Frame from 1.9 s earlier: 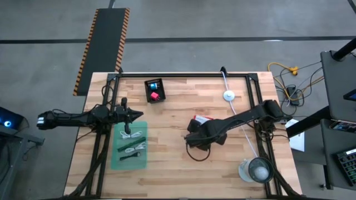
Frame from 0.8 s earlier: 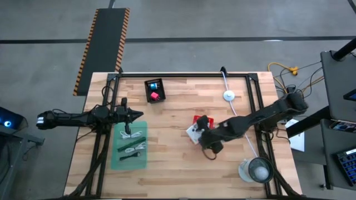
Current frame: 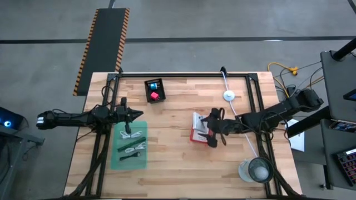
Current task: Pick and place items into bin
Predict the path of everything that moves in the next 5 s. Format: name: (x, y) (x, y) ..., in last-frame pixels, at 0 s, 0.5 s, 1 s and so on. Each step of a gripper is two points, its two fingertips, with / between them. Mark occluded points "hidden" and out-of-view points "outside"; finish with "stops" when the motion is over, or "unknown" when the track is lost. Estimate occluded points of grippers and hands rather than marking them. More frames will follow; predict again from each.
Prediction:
robot's right gripper: (198, 134)/(199, 122) (200, 134)/(202, 123) (200, 133)/(201, 121) (202, 132)/(201, 121) (199, 135)/(198, 123) (200, 134)/(198, 124) (200, 132)/(199, 123) (200, 130)/(199, 125) (200, 127)/(200, 127) (202, 125)/(202, 125) (210, 127)/(210, 127)

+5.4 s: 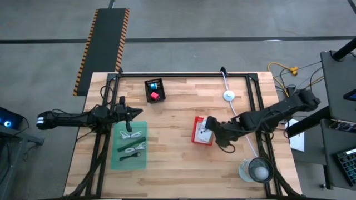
robot's left gripper: (143, 111)/(143, 111) (143, 111)/(143, 111) (143, 111)/(143, 111) (143, 111)/(143, 111) (143, 111)/(143, 111) (143, 110)/(143, 110) (142, 110)/(142, 110) (142, 110)/(142, 110) (142, 109)/(142, 110) (142, 116)/(142, 116) (141, 119)/(141, 119)
robot's right gripper: (212, 130)/(212, 130) (209, 129)/(209, 129) (209, 130)/(208, 129) (209, 126)/(205, 121) (201, 130)/(200, 126) (213, 122)/(213, 122) (226, 118)/(226, 118) (231, 115)/(231, 115) (226, 112)/(226, 112) (225, 112)/(225, 112) (225, 115)/(225, 115)

